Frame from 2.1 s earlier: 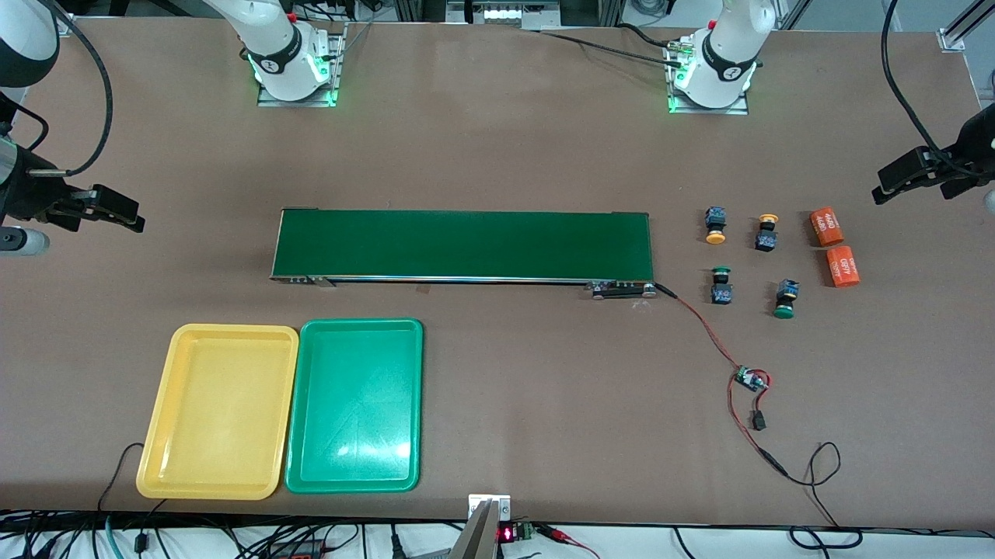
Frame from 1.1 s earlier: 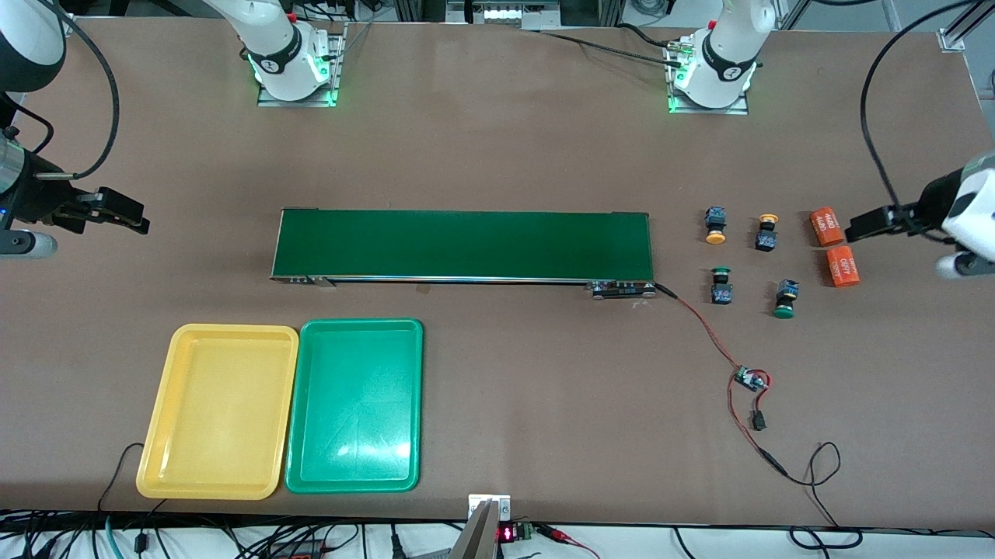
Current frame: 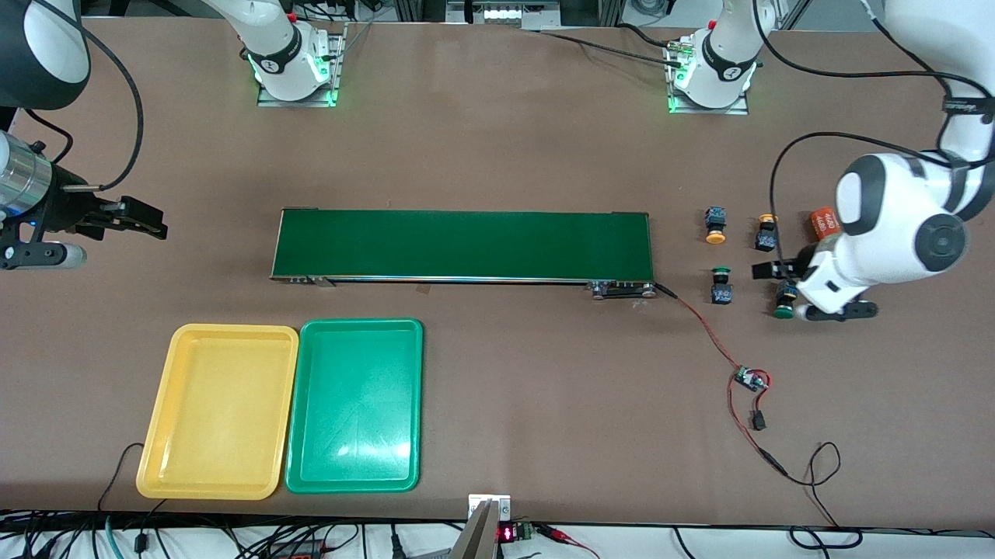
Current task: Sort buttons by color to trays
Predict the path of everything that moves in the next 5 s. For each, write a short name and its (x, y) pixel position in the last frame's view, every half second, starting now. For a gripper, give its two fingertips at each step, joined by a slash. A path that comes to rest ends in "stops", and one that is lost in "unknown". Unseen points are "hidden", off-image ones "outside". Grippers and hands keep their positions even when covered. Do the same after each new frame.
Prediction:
yellow push button: (715, 225) (715, 225) (715, 225) (715, 225) (715, 225) (721, 230) (722, 238) (696, 241) (670, 243) (644, 245) (618, 248)
robot's left gripper: (757, 275)/(799, 273) (723, 259)/(764, 259) (704, 231)/(743, 233) (703, 219)/(740, 225) (701, 213)/(731, 218) (710, 217)/(726, 221) (732, 234)/(750, 238) (679, 230)/(698, 232) (629, 233)/(647, 234) (604, 234)/(621, 234) (604, 240)/(635, 239)

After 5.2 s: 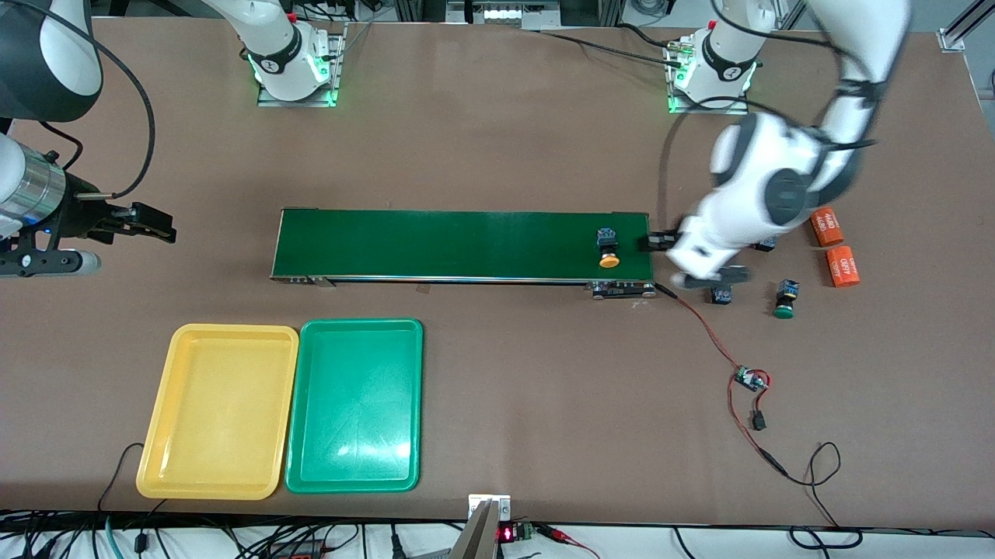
yellow push button: (608, 248) (598, 248) (588, 248) (578, 248) (569, 248) (559, 247) (548, 247) (538, 247) (528, 247) (518, 247) (508, 247)
yellow push button: (766, 233) (766, 233) (766, 233) (766, 233) (766, 233) (766, 233) (761, 240) (692, 239) (647, 239) (614, 240) (605, 242)
robot's left gripper: (639, 248)/(679, 244) (759, 237)/(796, 237) (755, 227)/(793, 230) (750, 227)/(789, 233) (748, 231)/(785, 235) (753, 233)/(773, 235) (757, 241)/(776, 244) (685, 239)/(705, 243) (616, 237)/(635, 239) (608, 239)/(627, 241) (600, 246)/(636, 249)
robot's right gripper: (114, 238)/(171, 237) (115, 239)/(172, 238) (115, 239)/(172, 238) (116, 239)/(173, 238) (117, 239)/(174, 237) (117, 239)/(174, 237) (117, 239)/(174, 237) (117, 239)/(174, 237) (142, 213)/(194, 211) (141, 214)/(194, 212) (148, 207)/(201, 204)

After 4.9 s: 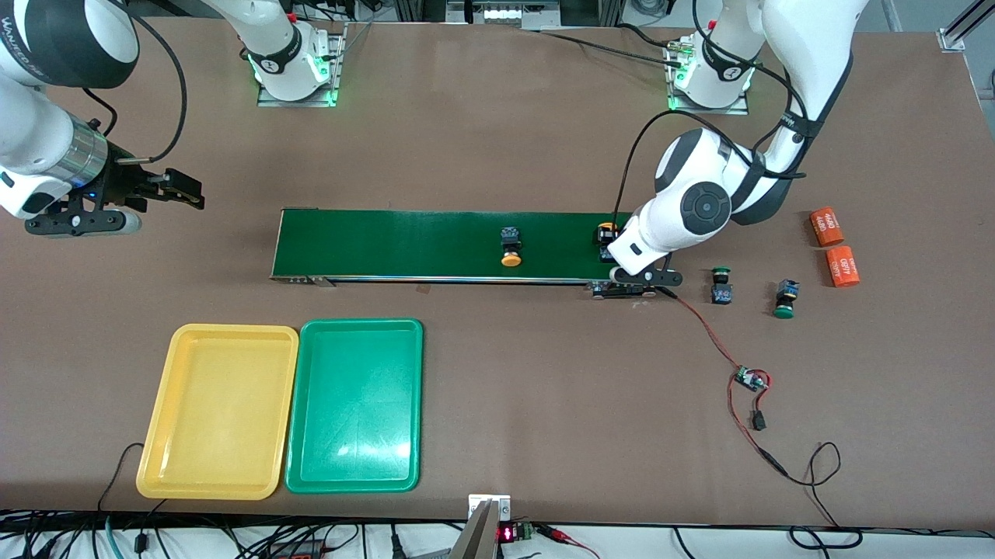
yellow push button: (510, 247) (500, 247) (491, 247) (482, 247) (472, 246) (463, 245) (453, 245) (443, 245) (432, 245) (423, 245) (414, 244)
yellow push button: (606, 242) (598, 242) (589, 242) (580, 242) (571, 241) (561, 241) (552, 241) (542, 241) (531, 241) (521, 241) (511, 241)
green push button: (721, 286) (721, 286) (721, 286) (721, 286) (721, 286) (721, 286) (705, 278) (663, 258) (623, 244) (606, 241) (599, 241)
robot's left gripper: (601, 243)/(631, 245) (667, 276)/(709, 273) (708, 283)/(750, 283) (708, 294)/(749, 294) (701, 294)/(741, 294) (706, 287)/(728, 288) (715, 289)/(734, 290) (650, 259)/(670, 261) (610, 237)/(629, 238) (599, 241)/(617, 243) (602, 247)/(637, 249)
robot's right gripper: (147, 207)/(199, 205) (154, 205)/(206, 203) (179, 202)/(231, 202) (207, 197)/(259, 197) (206, 197)/(257, 198) (214, 201)/(265, 201) (252, 217)/(299, 214) (304, 212)/(350, 211) (354, 220)/(398, 222) (373, 227)/(417, 230) (380, 229)/(422, 232)

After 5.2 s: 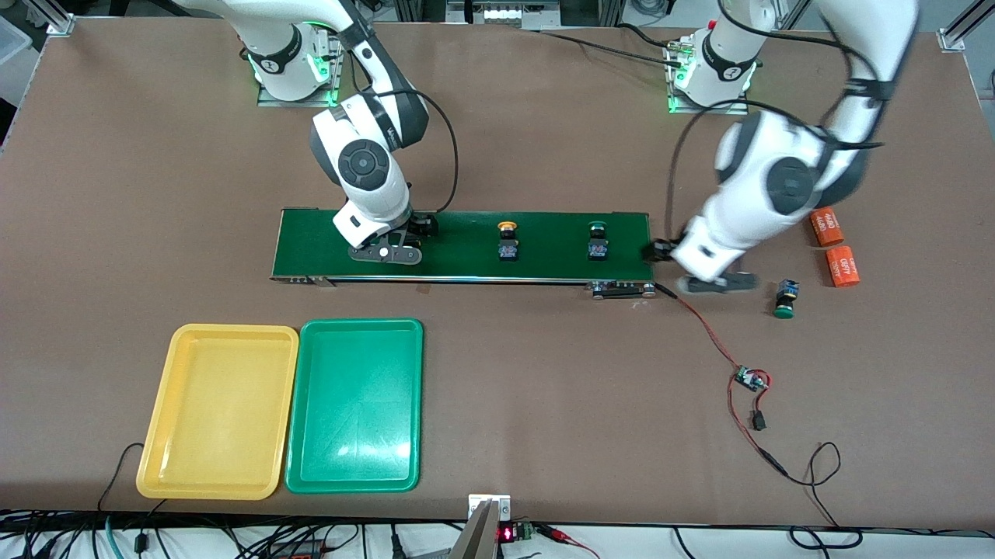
yellow push button: (410, 244) (386, 252) (361, 259) (334, 269) (214, 320) (192, 352) (195, 368) (197, 376) stops
yellow push button: (507, 241) (498, 240) (490, 240) (482, 239) (470, 239) (459, 239) (450, 239) (440, 239) (431, 239) (421, 239) (412, 239)
green push button: (597, 241) (589, 241) (580, 241) (572, 241) (560, 241) (549, 241) (540, 240) (530, 239) (521, 239) (511, 239) (501, 239)
green push button: (787, 298) (787, 298) (787, 298) (787, 298) (787, 298) (787, 298) (788, 300) (746, 285) (655, 250) (628, 244) (615, 244)
robot's left gripper: (644, 261)/(686, 259) (744, 285)/(784, 273) (785, 283)/(828, 282) (778, 283)/(818, 289) (775, 282)/(814, 294) (775, 284)/(802, 292) (784, 290)/(798, 295) (756, 275)/(771, 279) (649, 245)/(664, 246) (617, 233)/(632, 233) (601, 231)/(616, 232)
robot's right gripper: (381, 232)/(423, 235) (389, 238)/(414, 239) (385, 243)/(403, 244) (304, 279)/(324, 280) (204, 314)/(225, 313) (183, 347)/(204, 345) (181, 364)/(201, 362) (174, 367)/(210, 363) (165, 353)/(213, 346) (149, 313)/(199, 305) (198, 259)/(245, 254)

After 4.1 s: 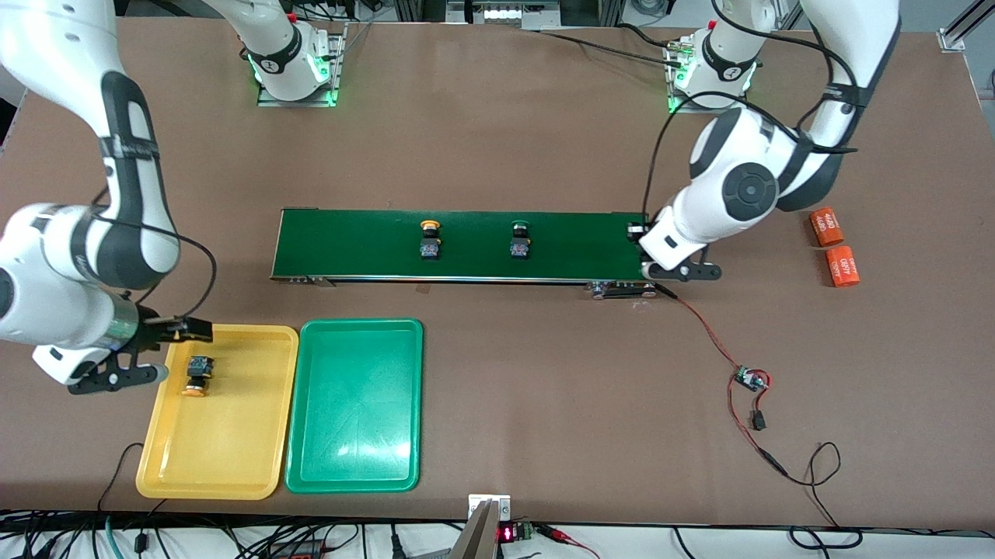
yellow push button: (429, 239) (420, 239) (410, 239) (401, 239) (390, 239) (381, 239) (372, 239) (363, 238) (353, 238) (295, 278) (256, 325)
green push button: (519, 239) (509, 239) (499, 239) (490, 239) (480, 239) (471, 239) (462, 239) (452, 239) (442, 239) (431, 239) (422, 239)
green push button: (639, 244) (626, 244) (612, 244) (600, 244) (589, 244) (580, 244) (570, 244) (561, 244) (551, 244) (540, 244) (531, 244)
orange cylindrical battery: (827, 227) (827, 227) (827, 227) (827, 227) (827, 227) (827, 227) (827, 227) (827, 227) (827, 225) (792, 257) (701, 252)
orange cylindrical battery: (843, 267) (843, 267) (843, 267) (843, 267) (843, 267) (843, 267) (843, 267) (843, 267) (843, 267) (839, 280) (832, 288)
robot's left gripper: (637, 240)/(652, 241) (614, 233)/(629, 233) (599, 231)/(617, 232) (655, 258)/(696, 252) (774, 253)/(809, 241) (817, 226)/(854, 216) (820, 214)/(856, 206) (814, 225)/(849, 218) (810, 216)/(828, 212) (795, 246)/(818, 248) (694, 239)/(714, 252)
robot's right gripper: (161, 345)/(209, 338) (152, 304)/(201, 296) (209, 254)/(255, 250) (268, 235)/(314, 234) (318, 224)/(361, 224) (334, 226)/(377, 226) (340, 236)/(381, 234) (342, 243)/(372, 241) (342, 248)/(361, 246) (288, 283)/(309, 281) (242, 336)/(263, 333)

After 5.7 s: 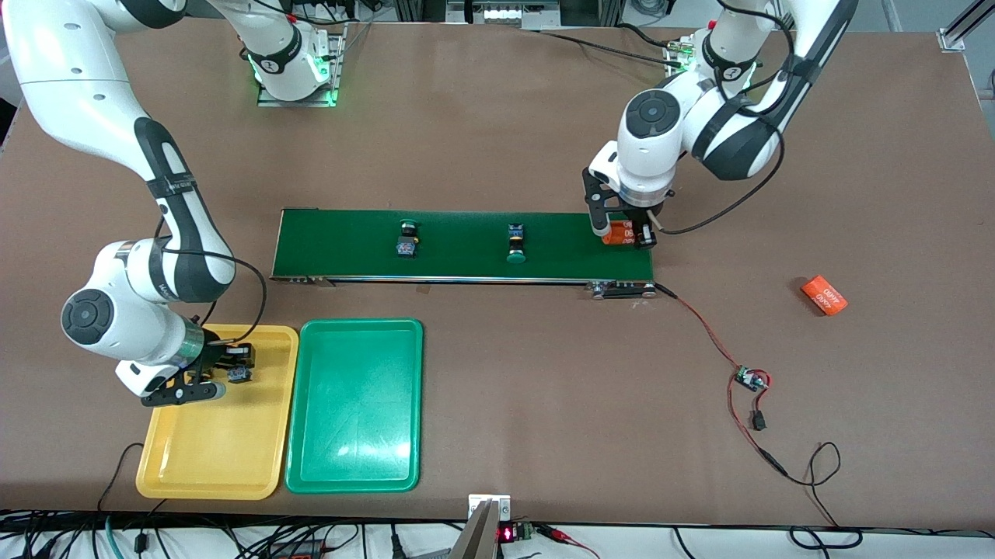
green push button: (407, 239) (398, 239) (388, 238) (378, 238) (369, 238) (359, 238) (352, 238) (344, 238) (335, 246) (322, 281) (313, 331)
green push button: (516, 244) (506, 244) (495, 242) (487, 242) (477, 242) (468, 242) (458, 242) (448, 242) (439, 242) (430, 242) (423, 242)
orange cylindrical battery: (622, 233) (615, 236) (609, 248) (600, 248) (591, 248) (582, 247) (572, 246) (562, 245) (553, 245) (543, 245) (535, 244)
orange cylindrical battery: (824, 295) (821, 298) (821, 298) (821, 298) (821, 298) (821, 298) (821, 298) (820, 298) (819, 299) (811, 302) (798, 303)
robot's left gripper: (634, 225)/(639, 245) (629, 229)/(631, 249) (632, 239)/(634, 264) (703, 263)/(725, 300) (821, 279)/(869, 297) (823, 300)/(864, 291) (824, 311)/(856, 295) (817, 310)/(849, 294) (809, 309)/(832, 297) (805, 310)/(825, 308) (763, 293)/(785, 304)
robot's right gripper: (232, 365)/(251, 363) (220, 369)/(255, 365) (230, 345)/(272, 340) (253, 288)/(297, 287) (287, 254)/(329, 254) (321, 240)/(362, 242) (328, 236)/(368, 236) (333, 239)/(360, 238) (330, 248)/(349, 248) (311, 281)/(331, 281) (305, 339)/(325, 339)

